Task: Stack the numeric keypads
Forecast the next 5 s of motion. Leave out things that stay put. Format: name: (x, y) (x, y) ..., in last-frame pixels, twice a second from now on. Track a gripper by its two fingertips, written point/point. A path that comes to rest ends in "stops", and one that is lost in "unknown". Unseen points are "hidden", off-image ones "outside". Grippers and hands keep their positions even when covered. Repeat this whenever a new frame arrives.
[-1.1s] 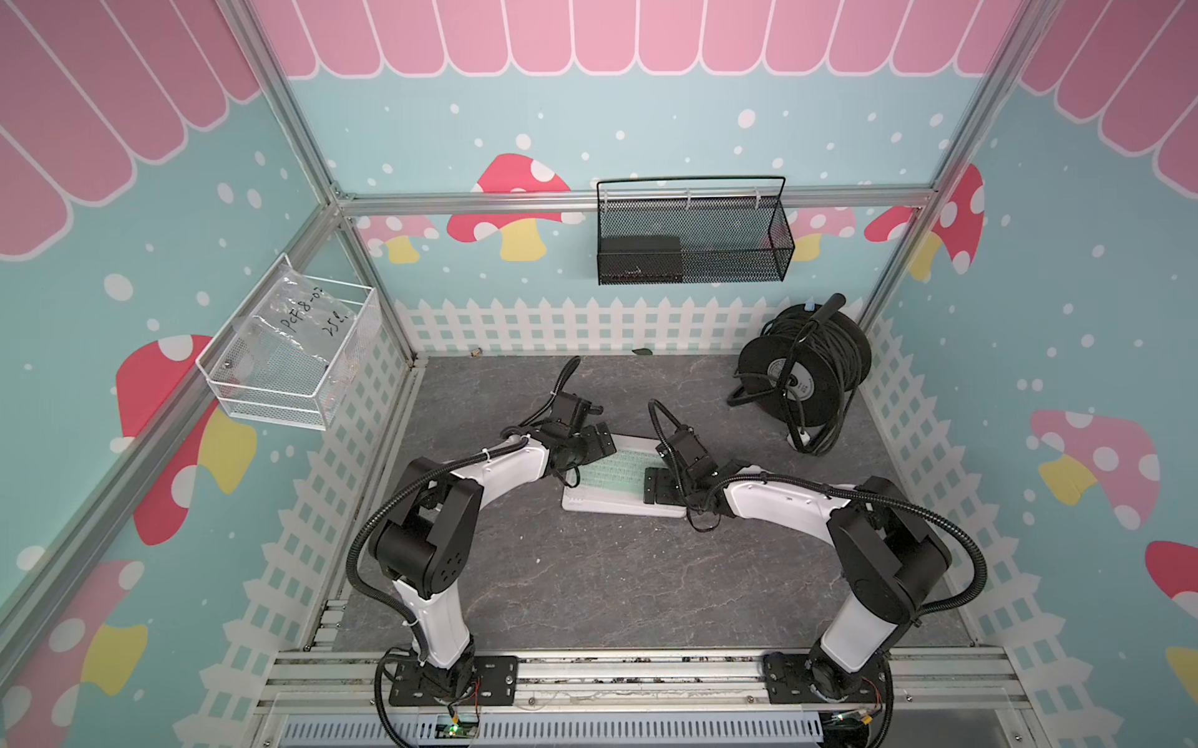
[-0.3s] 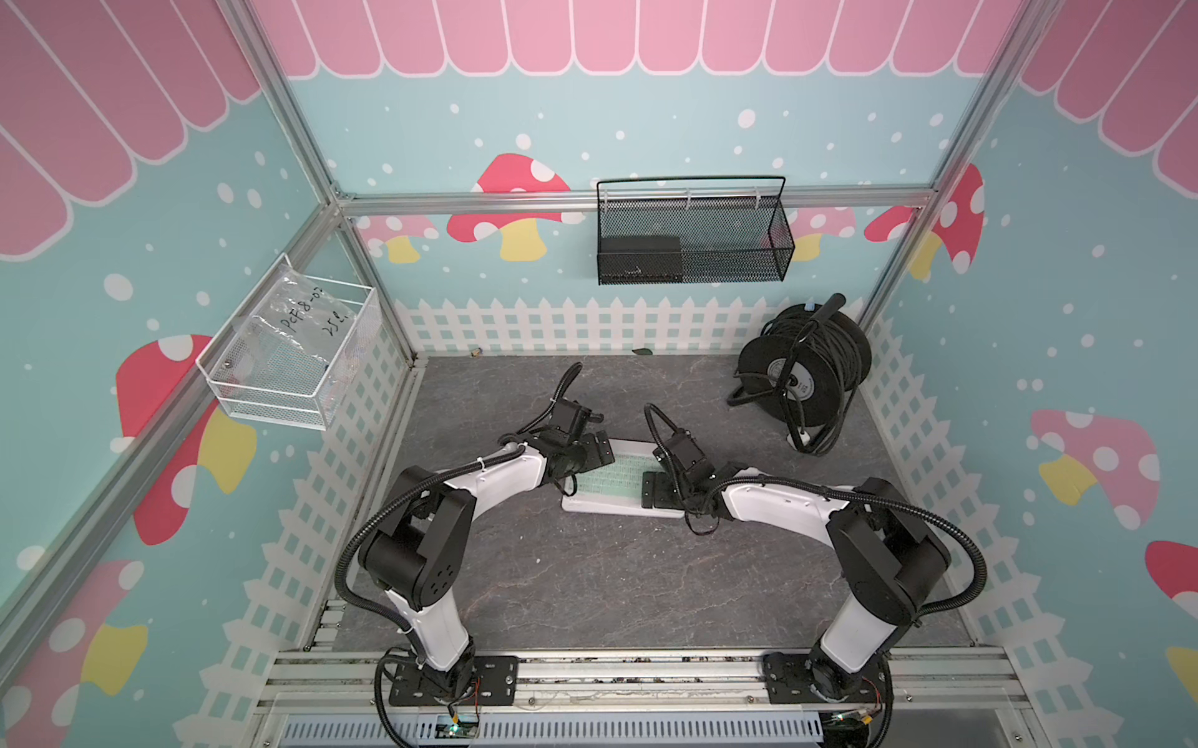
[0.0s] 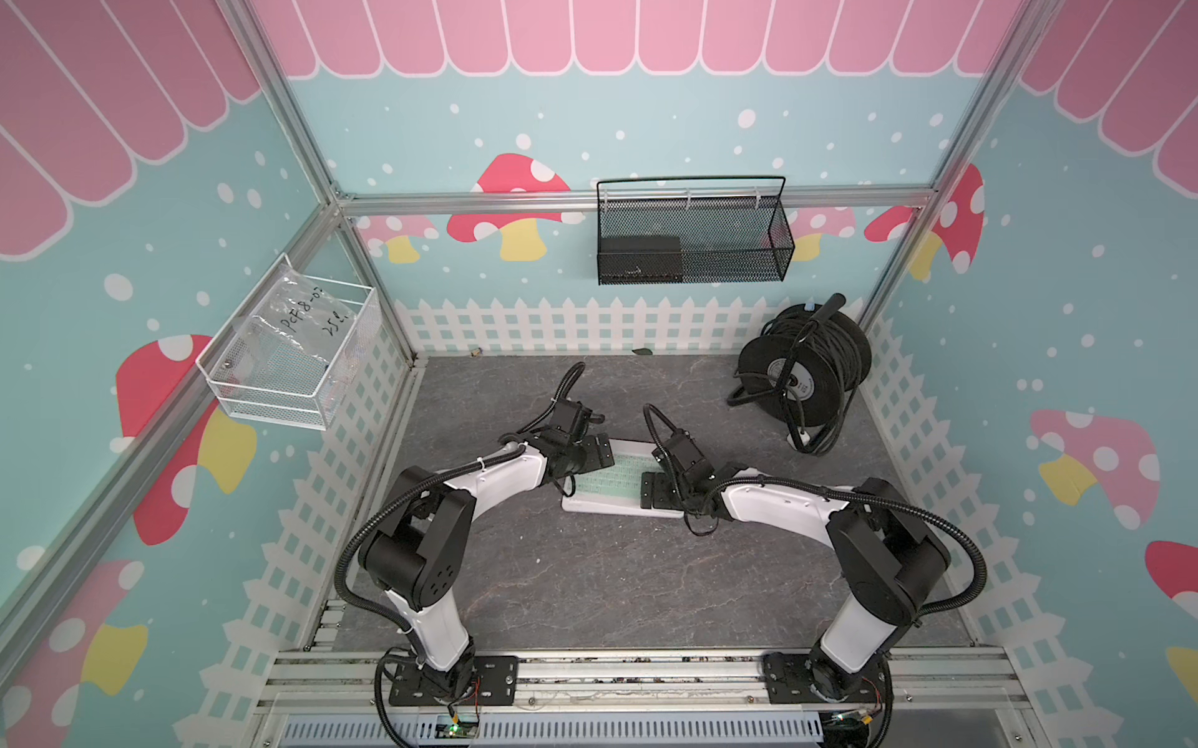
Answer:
robot's left gripper: (569, 463)/(609, 452) (569, 461)/(610, 452) (569, 464)/(610, 455) (571, 465)/(611, 455) (569, 470)/(608, 456) (565, 476)/(605, 462) (562, 475)/(602, 463) (475, 437)/(518, 416) (429, 477)/(476, 458) (443, 457)/(490, 444) (444, 451)/(490, 439)
robot's right gripper: (643, 491)/(684, 494) (643, 491)/(684, 494) (643, 491)/(684, 494) (642, 491)/(684, 494) (643, 492)/(684, 492) (641, 492)/(682, 492) (641, 485)/(683, 487) (746, 425)/(794, 437) (798, 445)/(848, 458) (790, 450)/(839, 458) (786, 451)/(837, 456)

